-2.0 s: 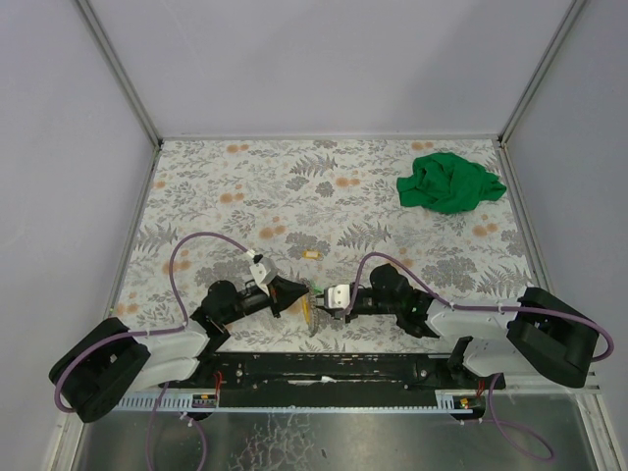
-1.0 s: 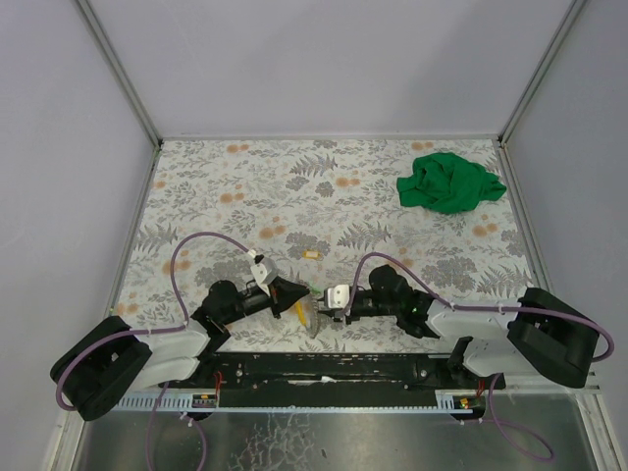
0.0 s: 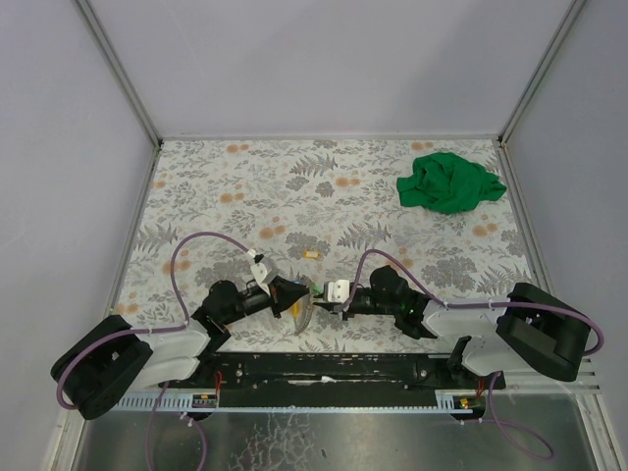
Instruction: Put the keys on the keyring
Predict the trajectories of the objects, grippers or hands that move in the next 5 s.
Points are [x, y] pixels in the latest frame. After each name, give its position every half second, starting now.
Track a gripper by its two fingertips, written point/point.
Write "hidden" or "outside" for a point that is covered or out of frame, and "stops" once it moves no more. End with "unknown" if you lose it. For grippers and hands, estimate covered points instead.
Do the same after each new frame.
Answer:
large keyring with yellow sleeve: [304, 308] [304, 309] [308, 310] [318, 310] [317, 314] stops
robot's left gripper: [310, 288]/[310, 289] [310, 288]/[310, 289] [310, 289]/[310, 290] [307, 281]/[310, 286] [311, 291]/[312, 295] [318, 295]/[320, 300] [322, 296]/[322, 297] [323, 296]/[323, 298] [322, 290]/[322, 290] [324, 289]/[324, 290] [324, 296]/[324, 296]
robot's right gripper: [313, 302]/[313, 298] [315, 300]/[315, 298] [316, 300]/[316, 300] [320, 295]/[320, 295] [322, 296]/[322, 296] [322, 297]/[322, 297] [322, 297]/[322, 297] [323, 297]/[323, 297] [327, 295]/[329, 285] [328, 296]/[329, 284] [325, 299]/[325, 290]

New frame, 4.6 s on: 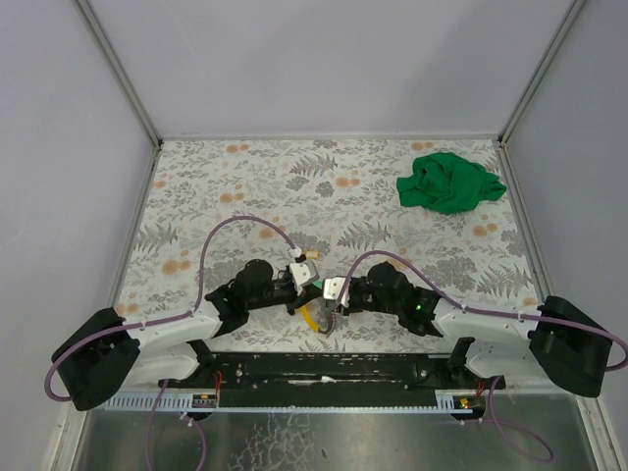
robot's left gripper: [323, 293]/[324, 293] [324, 296]/[324, 297] [323, 298]/[323, 298] [307, 288]/[311, 295] [312, 282]/[316, 288] [313, 282]/[316, 288] [315, 284]/[317, 289] [316, 286]/[317, 290] [317, 292]/[318, 295] stops
robot's right gripper: [327, 296]/[328, 285] [324, 299]/[324, 292] [323, 297]/[323, 297] [323, 294]/[323, 294] [320, 292]/[320, 292] [322, 289]/[322, 289] [322, 287]/[322, 287] [321, 294]/[321, 294] [321, 294]/[321, 294] [322, 298]/[322, 297] [330, 296]/[332, 286]

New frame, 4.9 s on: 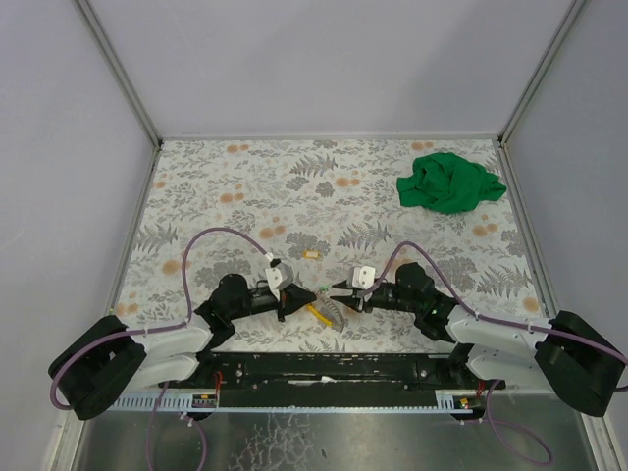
large keyring with yellow sleeve: [325, 311] [323, 315] [322, 316] [325, 312] [322, 306] [319, 307] [318, 313] [317, 319] stops
robot's right gripper: [330, 296]/[332, 286] [323, 294]/[323, 284] [320, 299]/[320, 294] [320, 290]/[320, 290] [329, 292]/[331, 282] [323, 292]/[325, 282] [321, 299]/[321, 294] [323, 300]/[323, 300] [322, 301]/[322, 301] [322, 302]/[322, 302] [331, 298]/[333, 290]

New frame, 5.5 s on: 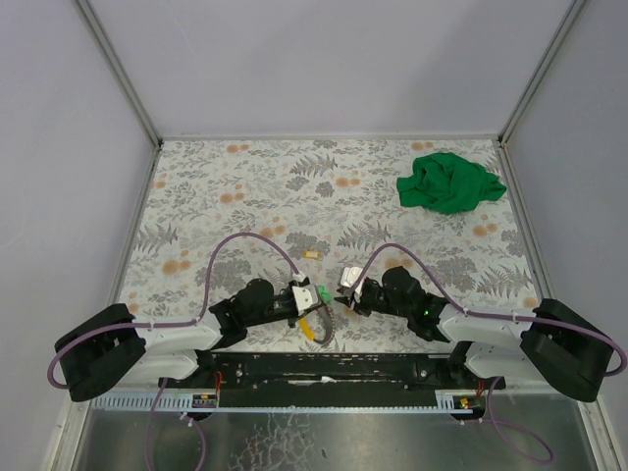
robot's left gripper: [325, 303]/[325, 304] [324, 303]/[325, 304] [327, 300]/[327, 301] [325, 302]/[326, 302] [326, 299]/[327, 300] [325, 296]/[326, 297] [323, 303]/[323, 304] [325, 305]/[325, 305] [325, 305]/[325, 305] [320, 300]/[324, 305] [311, 290]/[316, 296]
robot's right gripper: [335, 298]/[337, 291] [329, 301]/[331, 294] [328, 299]/[329, 295] [327, 297]/[327, 297] [328, 295]/[329, 293] [333, 290]/[337, 283] [333, 300]/[336, 292] [326, 301]/[328, 293] [324, 300]/[325, 296] [322, 295]/[322, 295] [322, 292]/[322, 292]

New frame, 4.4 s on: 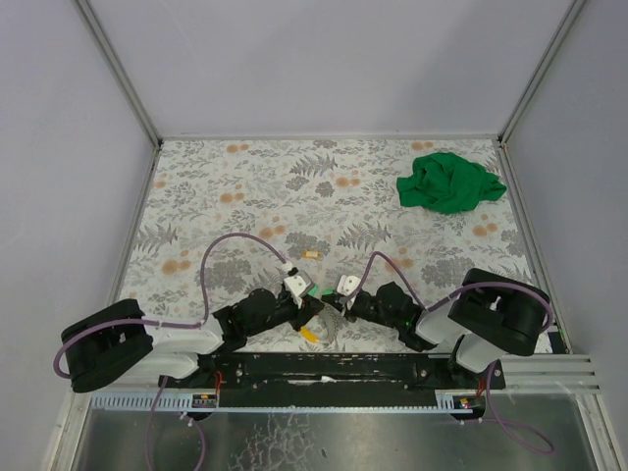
key with green tag: [327, 292] [327, 289] [327, 289] [326, 291] [326, 292] [325, 293] [324, 293] [323, 293] [319, 292] [314, 289] [308, 287]
robot's left gripper: [322, 303]/[325, 307] [311, 290]/[315, 295] [312, 289]/[316, 295] [314, 294]/[319, 300] [316, 304]/[321, 307] [312, 309]/[316, 312] [312, 309]/[316, 312] [311, 311]/[315, 314] [315, 306]/[318, 310] [321, 300]/[324, 304] [313, 298]/[317, 300]
robot's right gripper: [322, 297]/[322, 297] [322, 292]/[322, 292] [321, 291]/[321, 291] [323, 302]/[324, 300] [335, 314]/[340, 307] [335, 326]/[338, 319] [336, 327]/[336, 326] [333, 322]/[333, 322] [332, 310]/[332, 310] [336, 318]/[337, 315] [328, 312]/[330, 306]

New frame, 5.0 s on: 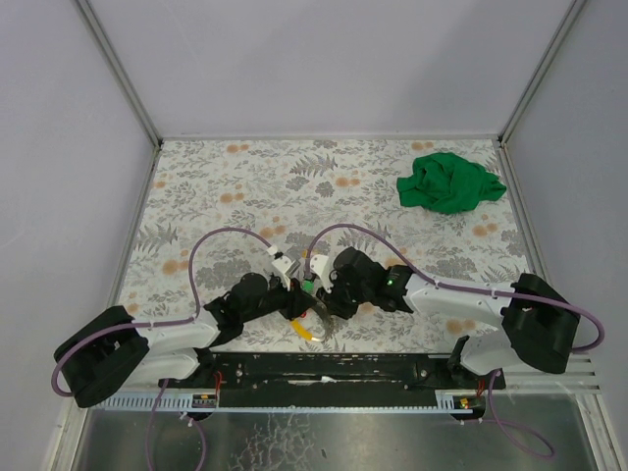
large keyring with yellow sleeve: [311, 320] [311, 320] [311, 320] [312, 318] [313, 314] [317, 311] stops
robot's left gripper: [313, 298]/[316, 300] [312, 300]/[315, 303] [311, 301]/[314, 304] [311, 302]/[314, 305] [311, 302]/[314, 305] [312, 300]/[315, 305] [319, 305]/[321, 313] [323, 302]/[324, 309] [323, 303]/[324, 308] [324, 304]/[324, 307] [320, 299]/[320, 300]
robot's right gripper: [328, 312]/[330, 306] [332, 318]/[335, 312] [330, 317]/[332, 311] [331, 317]/[332, 314] [329, 308]/[329, 308] [328, 303]/[328, 303] [326, 303]/[326, 303] [325, 304]/[325, 304] [324, 305]/[324, 305] [320, 304]/[320, 304] [318, 303]/[318, 296]

